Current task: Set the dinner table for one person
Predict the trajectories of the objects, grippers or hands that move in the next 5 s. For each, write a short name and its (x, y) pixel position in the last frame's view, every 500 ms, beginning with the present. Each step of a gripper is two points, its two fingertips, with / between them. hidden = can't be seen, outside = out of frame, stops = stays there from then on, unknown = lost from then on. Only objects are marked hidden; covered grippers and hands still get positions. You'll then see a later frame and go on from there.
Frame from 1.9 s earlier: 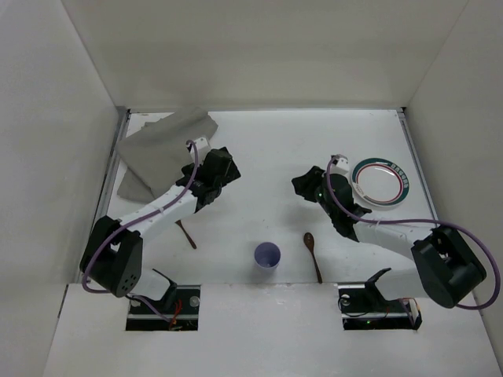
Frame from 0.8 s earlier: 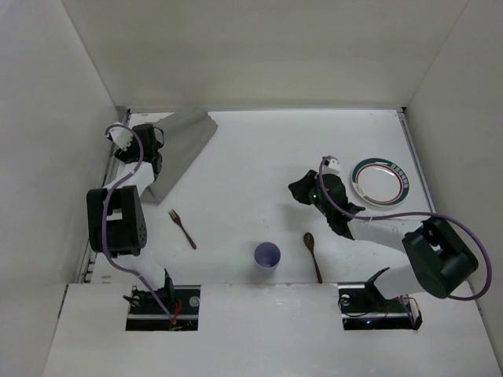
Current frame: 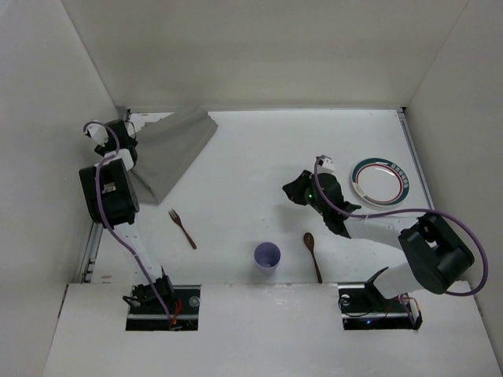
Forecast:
grey cloth placemat: (162, 153) (163, 153) (168, 152) (219, 158) (246, 161) (248, 162) (248, 159) (261, 157) stops
wooden fork: (182, 229) (182, 229) (182, 229) (193, 246) (198, 254) stops
robot's left gripper: (118, 156)/(126, 145) (122, 153)/(124, 150) (133, 136)/(135, 134) (260, 126)/(264, 127) (254, 156)/(270, 160) (189, 169)/(203, 162) (189, 177)/(194, 174) (203, 160)/(206, 158) (192, 160)/(203, 151) (191, 194)/(196, 191) (195, 224)/(199, 223)
robot's right gripper: (283, 186)/(284, 187) (280, 189)/(281, 189) (280, 189)/(281, 189) (292, 179)/(302, 183) (298, 177)/(313, 186) (312, 175)/(321, 186) (315, 181)/(316, 182) (323, 190)/(323, 190) (320, 174)/(330, 188) (316, 182)/(319, 184) (315, 184)/(315, 184)

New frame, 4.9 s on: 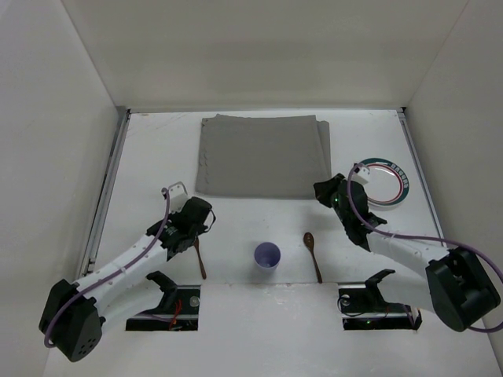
green-rimmed white plate: (380, 182) (380, 182) (380, 182) (380, 182) (372, 178) (318, 155) (276, 143) (266, 153) (263, 156) stops
purple cup: (267, 257) (267, 257) (267, 257) (267, 257) (267, 257) (267, 257) (267, 257) (267, 257) (267, 257) (267, 257) (272, 240)
robot's left gripper: (194, 223)/(197, 222) (212, 208)/(219, 205) (233, 192)/(242, 190) (230, 195)/(244, 192) (227, 194)/(241, 190) (218, 195)/(231, 189) (213, 193)/(225, 187) (212, 193)/(223, 186) (212, 193)/(223, 186) (213, 196)/(225, 189) (214, 196)/(226, 190)
robot's right gripper: (315, 184)/(315, 184) (308, 187)/(309, 187) (354, 175)/(362, 186) (386, 198)/(390, 213) (386, 200)/(386, 201) (375, 172)/(375, 172) (292, 151)/(292, 151) (284, 162)/(284, 162) (288, 160)/(299, 170) (278, 214)/(287, 211) (275, 246)/(281, 241)

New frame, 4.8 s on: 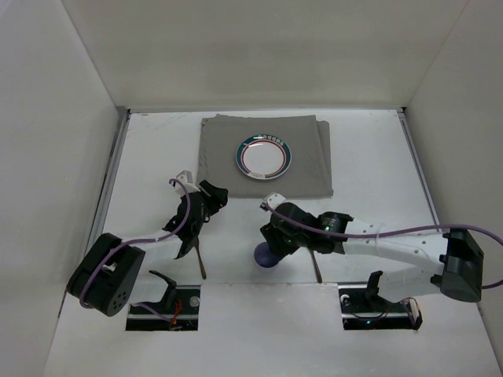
purple cup: (267, 257) (281, 212) (295, 167) (307, 128) stops
wooden spoon: (313, 256) (313, 256) (313, 256) (313, 256) (313, 256) (313, 256) (313, 256) (313, 256) (313, 256) (311, 247) (306, 197)
robot's right gripper: (271, 249)/(283, 239) (277, 231)/(277, 231) (310, 115)/(310, 115) (319, 125)/(319, 125) (316, 123)/(322, 124) (321, 130)/(335, 134) (308, 223)/(311, 223) (313, 254)/(320, 255) (310, 257)/(316, 258) (312, 257)/(312, 257) (305, 186)/(305, 186)

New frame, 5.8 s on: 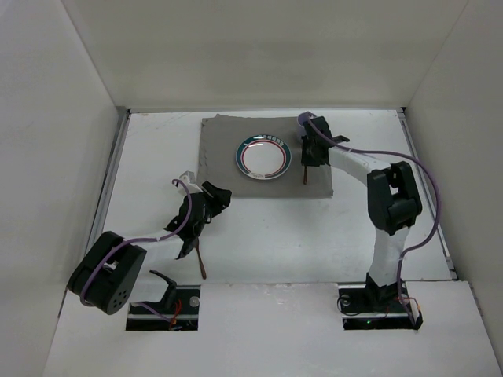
wooden fork: (198, 254) (198, 254) (198, 254) (198, 254) (198, 254) (199, 253) (199, 253) (200, 253) (200, 252) (200, 248) (218, 187)
robot's left gripper: (219, 197)/(229, 191) (218, 197)/(229, 191) (221, 195)/(229, 191) (195, 208)/(204, 204) (195, 247)/(206, 243) (198, 254)/(205, 251) (194, 257)/(202, 253) (199, 254)/(202, 252) (196, 255)/(202, 252) (199, 251)/(202, 249) (214, 193)/(218, 192)
robot's right gripper: (306, 164)/(306, 164) (301, 168)/(307, 169) (304, 154)/(319, 157) (300, 190)/(303, 190) (296, 187)/(301, 187) (299, 184)/(304, 185) (299, 184)/(304, 186) (304, 181)/(310, 182) stops

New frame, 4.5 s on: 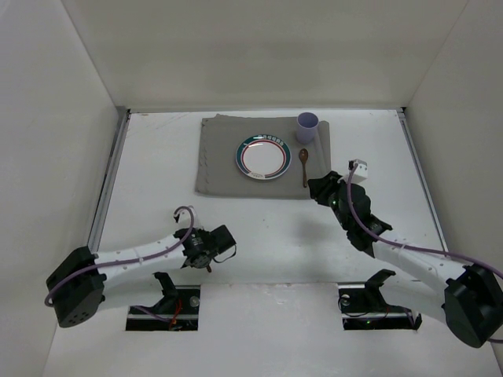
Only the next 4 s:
wooden fork: (200, 250) (217, 189) (223, 165) stops
robot's left gripper: (199, 251)/(202, 249) (215, 192)/(218, 192) (223, 169)/(225, 170) (220, 164)/(223, 164) (220, 166)/(224, 167) (209, 165)/(226, 169) (182, 181)/(212, 175) (156, 220)/(179, 201) (166, 218)/(189, 200)
robot's right gripper: (309, 180)/(315, 181) (308, 181)/(313, 183) (308, 180)/(314, 181) (307, 183)/(312, 185) (305, 184)/(312, 186) (304, 183)/(313, 186) (305, 182)/(316, 186) (325, 185)/(325, 185) (329, 180)/(336, 185)

